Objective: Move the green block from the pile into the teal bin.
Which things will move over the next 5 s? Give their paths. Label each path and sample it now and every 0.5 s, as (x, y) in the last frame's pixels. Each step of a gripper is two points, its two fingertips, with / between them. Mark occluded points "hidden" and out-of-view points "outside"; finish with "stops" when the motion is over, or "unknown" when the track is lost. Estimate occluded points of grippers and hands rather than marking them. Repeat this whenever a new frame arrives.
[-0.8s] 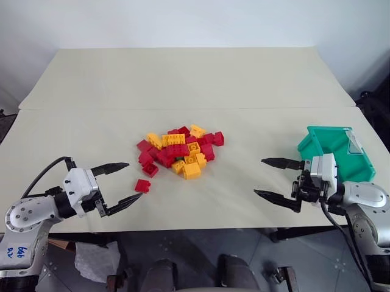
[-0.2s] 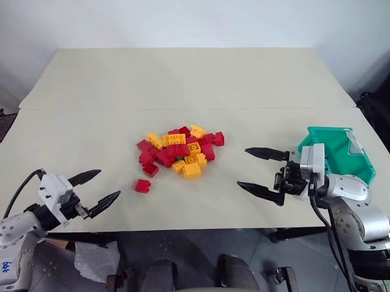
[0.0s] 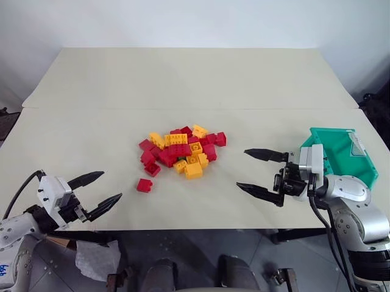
green block: (183, 154) (183, 154) (183, 152) (184, 151) (185, 151) (185, 151) (186, 148) (198, 148) (226, 158) (248, 168) (239, 166)
long yellow block: (175, 140) (175, 140) (172, 133) (170, 130) stops
long red block: (180, 150) (180, 150) (178, 142) (176, 140) (174, 139) (175, 139) (175, 139) (175, 139) hidden (178, 139) (177, 139)
left gripper: (104, 172)/(122, 193) (175, 175)/(175, 176) (179, 143)/(179, 144) (180, 152)/(180, 154) (180, 154)/(182, 163) (182, 142)/(187, 158) (185, 141)/(189, 155) (198, 140)/(201, 154) (228, 148)/(229, 164) (250, 159)/(252, 177) (246, 153)/(246, 181)
right gripper: (244, 151)/(236, 183) (247, 153)/(239, 184) (247, 150)/(236, 182) (246, 151)/(235, 182) (246, 153)/(234, 184) (246, 152)/(234, 183) (248, 151)/(235, 181) (244, 148)/(233, 177) (261, 154)/(250, 182) (287, 172)/(272, 197) (289, 175)/(272, 200)

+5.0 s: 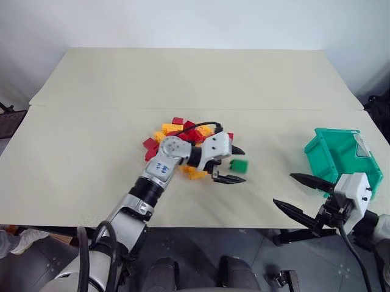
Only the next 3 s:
green block: (239, 166) (231, 160) (228, 158) (226, 158) (256, 156) (308, 154) (361, 151)
long yellow block: (172, 129) (168, 129) (165, 130) (162, 130) (162, 130) (166, 130) (169, 130)
long red block: (177, 139) (173, 140) (171, 141) (169, 141) (169, 141) (171, 141) (174, 141)
left gripper: (246, 153)/(246, 181) (204, 150)/(208, 180) (167, 157)/(175, 188) (157, 162)/(166, 193) (176, 157)/(185, 188) (204, 150)/(213, 180) (232, 143)/(241, 173)
right gripper: (289, 175)/(272, 200) (263, 156)/(251, 182) (238, 145)/(233, 169) (229, 147)/(228, 164) (262, 151)/(258, 162) (316, 153)/(307, 161) (369, 154)/(355, 159)

